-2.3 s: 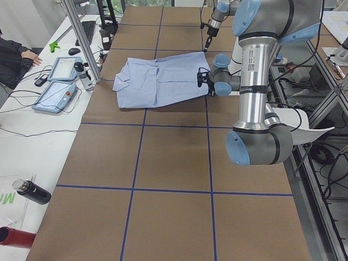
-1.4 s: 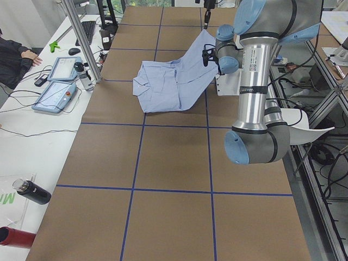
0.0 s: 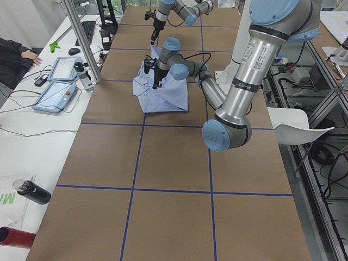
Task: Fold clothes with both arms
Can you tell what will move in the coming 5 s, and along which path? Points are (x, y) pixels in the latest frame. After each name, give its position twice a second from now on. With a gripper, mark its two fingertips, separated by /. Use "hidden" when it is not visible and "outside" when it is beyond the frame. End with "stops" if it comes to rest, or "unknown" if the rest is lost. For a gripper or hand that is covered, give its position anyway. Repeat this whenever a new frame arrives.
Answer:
robot's left gripper: (155, 88)/(155, 88) (148, 84)/(148, 84) (147, 85)/(147, 85) (143, 97)/(143, 97) (144, 106)/(144, 106) (145, 108)/(147, 102) (162, 109)/(165, 97) (178, 111)/(181, 100) (183, 110)/(184, 104) (184, 109)/(184, 107) (179, 112)/(179, 112)
robot's right gripper: (154, 46)/(154, 46) (144, 36)/(144, 36) (143, 36)/(143, 36) (142, 46)/(142, 46) (145, 53)/(145, 53) (144, 53)/(145, 52) (146, 50)/(148, 46) stops

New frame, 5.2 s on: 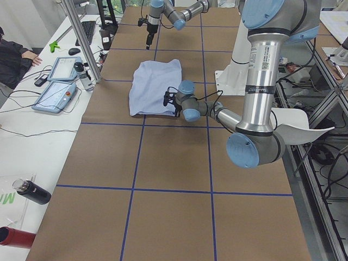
light blue shirt: (156, 89) (149, 91) (142, 93) (139, 94) stops
robot's left gripper: (171, 117)/(171, 116) (138, 122)/(138, 122) (111, 114)/(111, 114) (103, 110)/(106, 107) (113, 111)/(120, 101) (121, 110)/(127, 99) (122, 110)/(128, 99) stops
robot's right gripper: (148, 50)/(151, 46) (149, 52)/(151, 47) (150, 52)/(152, 48) (152, 56)/(155, 52) (158, 67)/(164, 62) (163, 74)/(170, 71) (164, 78)/(170, 75) (166, 79)/(172, 76) (166, 80)/(172, 77) (166, 80)/(170, 78) (168, 79)/(168, 79)

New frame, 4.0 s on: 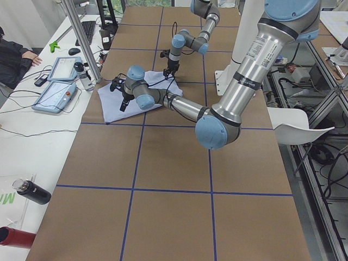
light blue shirt: (138, 95) (138, 95) (138, 95) (142, 94) (146, 92) (148, 92) (149, 91) (153, 90) (162, 86) (171, 82) (168, 83)
robot's left gripper: (123, 111)/(129, 100) (123, 112)/(129, 100) (124, 111)/(129, 100) (142, 102)/(146, 91) (173, 97)/(175, 85) (190, 100)/(188, 88) (192, 101)/(190, 93) (192, 97)/(192, 96) (196, 88)/(196, 88) (206, 75)/(205, 75) (192, 69)/(192, 69)
robot's right gripper: (166, 80)/(172, 77) (166, 80)/(170, 78) (168, 79)/(168, 79) (174, 75)/(174, 75) (180, 76)/(180, 76) (180, 76)/(181, 76) (180, 76)/(180, 76) (181, 74)/(181, 74) (192, 66)/(192, 66) (200, 56)/(200, 56) (192, 56)/(192, 56)

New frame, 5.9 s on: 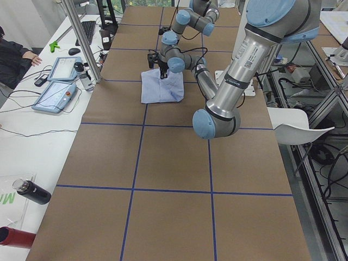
light blue shirt: (163, 85) (160, 86) (158, 86) (156, 85) stops
robot's left gripper: (161, 80)/(161, 80) (153, 87)/(153, 87) (149, 90)/(149, 90) (144, 91)/(144, 88) (144, 96)/(147, 85) (141, 103)/(149, 93) (133, 133)/(144, 122) (143, 168)/(152, 152) (153, 183)/(159, 164) (158, 185)/(163, 166) (159, 186)/(164, 167)
robot's right gripper: (162, 61)/(162, 61) (149, 67)/(150, 66) (146, 71)/(146, 71) (140, 70)/(143, 67) (138, 63)/(143, 56) (145, 42)/(147, 35) (158, 18)/(156, 11) (175, 8)/(173, 3) (180, 6)/(179, 2) stops

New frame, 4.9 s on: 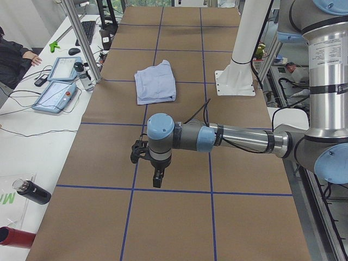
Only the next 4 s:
robot's left gripper: (159, 186)/(164, 167) (164, 190)/(168, 170) stops

